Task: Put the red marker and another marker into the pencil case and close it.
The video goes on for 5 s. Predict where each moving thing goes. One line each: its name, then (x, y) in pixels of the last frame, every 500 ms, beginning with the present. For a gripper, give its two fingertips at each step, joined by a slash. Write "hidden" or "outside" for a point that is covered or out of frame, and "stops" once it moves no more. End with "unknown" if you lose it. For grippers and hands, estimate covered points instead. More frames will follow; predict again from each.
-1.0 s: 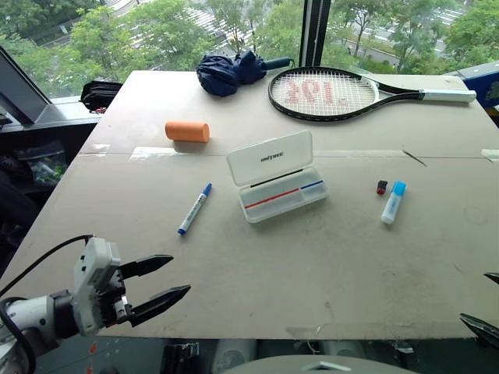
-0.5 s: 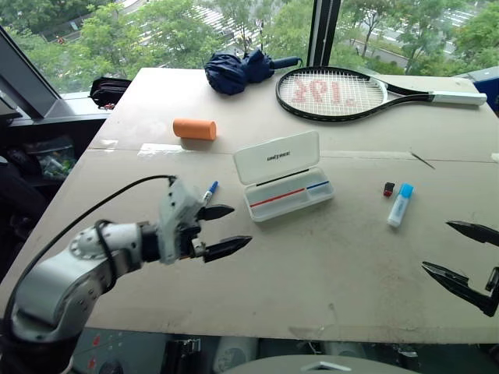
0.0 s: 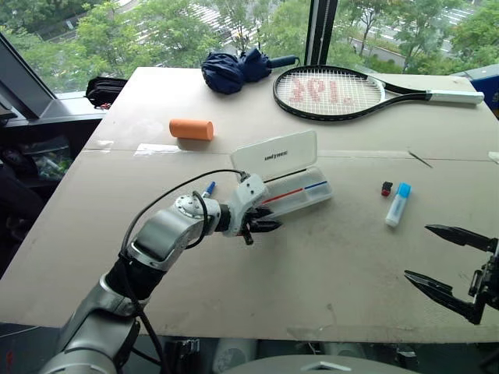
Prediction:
white translucent pencil case: (281, 176) (303, 186) (314, 195) (319, 197) (320, 197) (320, 197) (313, 197) (312, 196) (316, 197) (320, 198) (313, 196)
white marker with dark blue cap: (198, 208) hidden hidden (203, 206) (199, 206) (284, 200) (310, 202) (307, 205) (311, 204) (314, 205) (308, 204)
light blue highlighter: (398, 204) (399, 205) (398, 204) (401, 205) (402, 206) (402, 206) (395, 203) (394, 202) (403, 206) (426, 217) (407, 228)
small red and black eraser: (387, 189) (387, 189) (387, 189) (389, 190) (390, 190) (390, 190) (384, 187) (382, 187) (386, 188) (381, 188) (370, 185)
left gripper: (274, 211)/(282, 224) (282, 216)/(286, 223) (288, 220)/(289, 237) (219, 205)/(232, 216) (196, 203)/(203, 206) (278, 196)/(282, 205) (306, 199)/(307, 206) (299, 188)/(301, 214) (273, 205)/(278, 237) (271, 209)/(277, 244) (256, 214)/(264, 252)
right gripper: (425, 226)/(404, 271) (429, 241)/(405, 286) (426, 245)/(402, 291) (393, 232)/(375, 280) (385, 228)/(370, 275) (415, 246)/(393, 288) (431, 249)/(405, 291) (435, 221)/(401, 240) (409, 214)/(389, 209) (433, 221)/(419, 224) (417, 232)/(407, 241)

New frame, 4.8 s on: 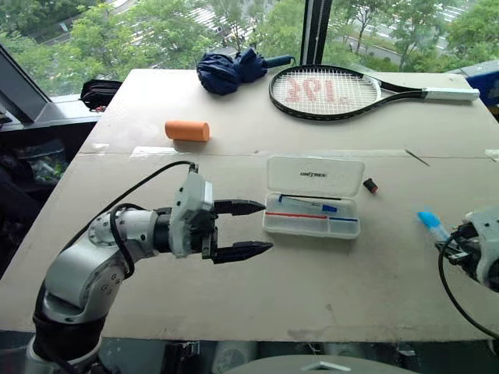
white translucent pencil case: (313, 196) (312, 196) (311, 196) (311, 196) (311, 196) (313, 196) (307, 196) (310, 196) (314, 198) (312, 198) (309, 212)
light blue highlighter: (437, 230) (363, 225) (288, 221) (291, 222) (290, 223) (292, 224) (286, 223) (288, 223) (290, 224) (288, 224) hidden
small red and black eraser: (370, 185) (369, 185) (368, 184) (369, 184) (368, 185) (376, 191) (359, 211) (338, 227) (340, 232) (338, 232) hidden
left gripper: (266, 207)/(274, 245) (240, 224)/(248, 262) (214, 240)/(223, 280) (215, 238)/(223, 279) (222, 230)/(228, 272) (237, 225)/(244, 273) (253, 226)/(257, 275) (249, 228)/(255, 274) (242, 235)/(249, 280) (242, 230)/(251, 275) (239, 233)/(252, 277)
right gripper: (448, 237)/(436, 244) (371, 225)/(365, 236) (295, 213)/(294, 228) (341, 200)/(337, 225) (357, 184)/(355, 195) (370, 186)/(368, 192) (353, 206)/(351, 215) (333, 221)/(332, 231) (352, 202)/(351, 216) (348, 162)/(345, 168) (318, 198)/(316, 204)

